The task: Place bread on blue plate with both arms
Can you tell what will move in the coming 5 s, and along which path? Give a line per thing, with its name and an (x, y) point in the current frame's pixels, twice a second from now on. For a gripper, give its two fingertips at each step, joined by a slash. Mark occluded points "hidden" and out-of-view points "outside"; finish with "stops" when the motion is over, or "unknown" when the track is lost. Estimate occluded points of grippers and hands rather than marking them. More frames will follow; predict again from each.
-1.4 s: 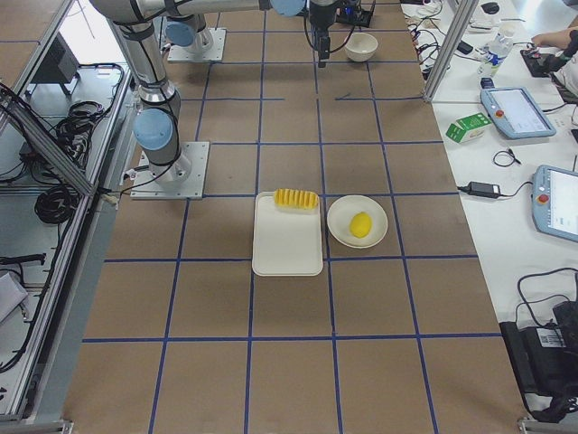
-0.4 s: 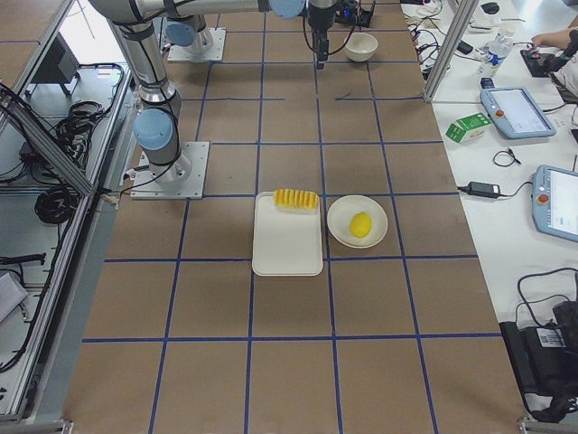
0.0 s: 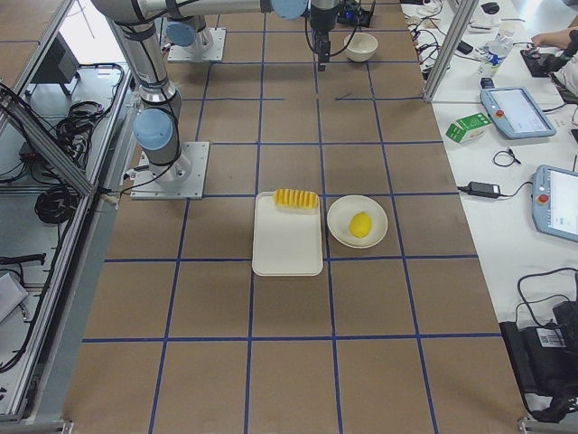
ridged yellow bread: (296, 199) (296, 199) (296, 199) (296, 199) (296, 199) (296, 199) (298, 192) (302, 179) (306, 164) (310, 139) (315, 114)
left gripper (near arm): (322, 71)/(322, 66) (314, 115)/(314, 109) (307, 159)/(307, 152) (301, 193)/(301, 185) (299, 199)/(300, 190) (297, 205)/(298, 195) (299, 200)/(300, 189) (304, 185)/(305, 176) (308, 169)/(309, 161) (312, 143)/(313, 135) (316, 117)/(317, 109)

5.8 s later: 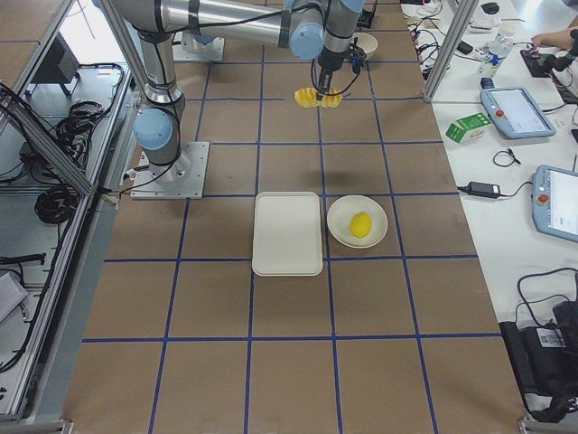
ridged yellow bread: (318, 99) (320, 99) (323, 100) (326, 100) (332, 99) (329, 98) (325, 97) stops
left gripper (near arm): (320, 100)/(321, 93) (322, 101)/(323, 94) (324, 102)/(325, 95) (327, 103)/(328, 95) (334, 101)/(333, 94) (331, 100)/(330, 93) (328, 99)/(326, 93) (326, 97)/(324, 91) (328, 92)/(327, 86) (324, 86)/(323, 80) (319, 79)/(319, 74)
right gripper (far arm): (314, 25)/(314, 20) (314, 46)/(314, 40) (314, 66)/(314, 60) (314, 78)/(314, 72) (315, 69)/(315, 63) (316, 67)/(316, 62) (316, 67)/(316, 61) (317, 64)/(317, 59) (316, 57)/(316, 52) outside outside

